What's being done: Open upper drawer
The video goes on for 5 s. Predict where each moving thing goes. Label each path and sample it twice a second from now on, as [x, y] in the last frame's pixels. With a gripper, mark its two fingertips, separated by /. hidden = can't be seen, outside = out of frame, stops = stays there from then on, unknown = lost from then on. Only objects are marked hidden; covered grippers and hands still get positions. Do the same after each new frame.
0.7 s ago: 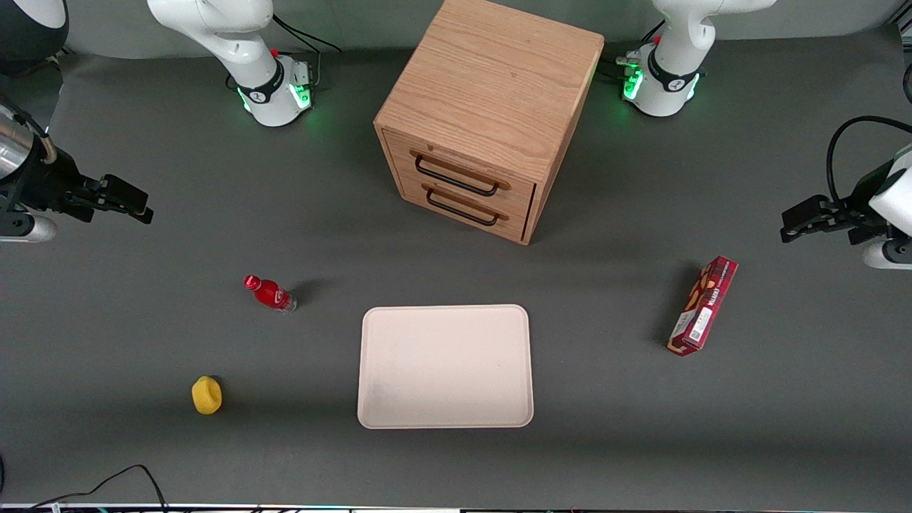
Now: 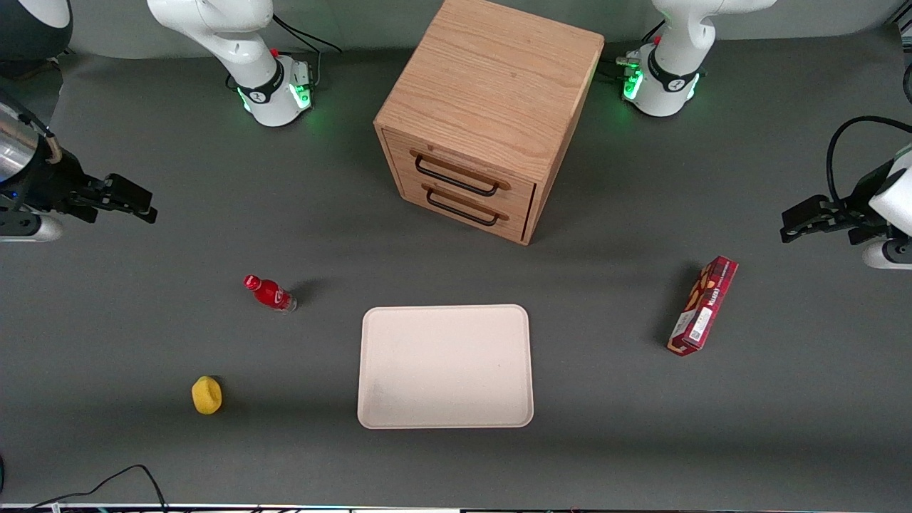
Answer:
upper wooden drawer with black handle: [483, 120] [483, 120] [483, 120] [483, 120] [483, 120] [483, 120] [479, 128] [466, 153] [452, 183] [440, 208] [433, 222]
gripper: [99, 218]/[154, 218] [232, 217]/[281, 198] [389, 210]/[424, 170] [436, 221]/[458, 179] [442, 222]/[460, 180] [441, 223]/[457, 181] [438, 233]/[452, 191] [414, 259]/[432, 218] [391, 295]/[415, 255] [376, 321]/[404, 282] [364, 332]/[393, 293]

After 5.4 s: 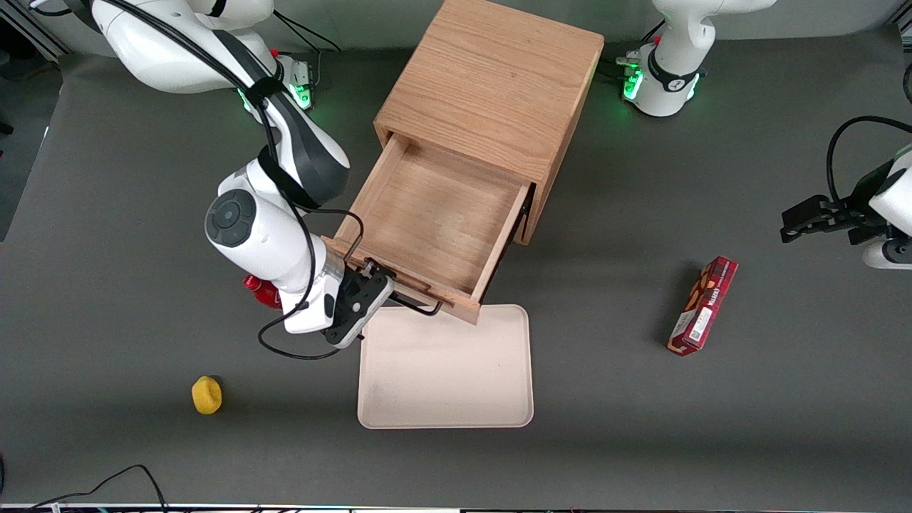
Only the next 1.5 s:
gripper: [362, 335]/[393, 297] [368, 338]/[402, 301] [319, 346]/[358, 313] [144, 232]/[194, 226]

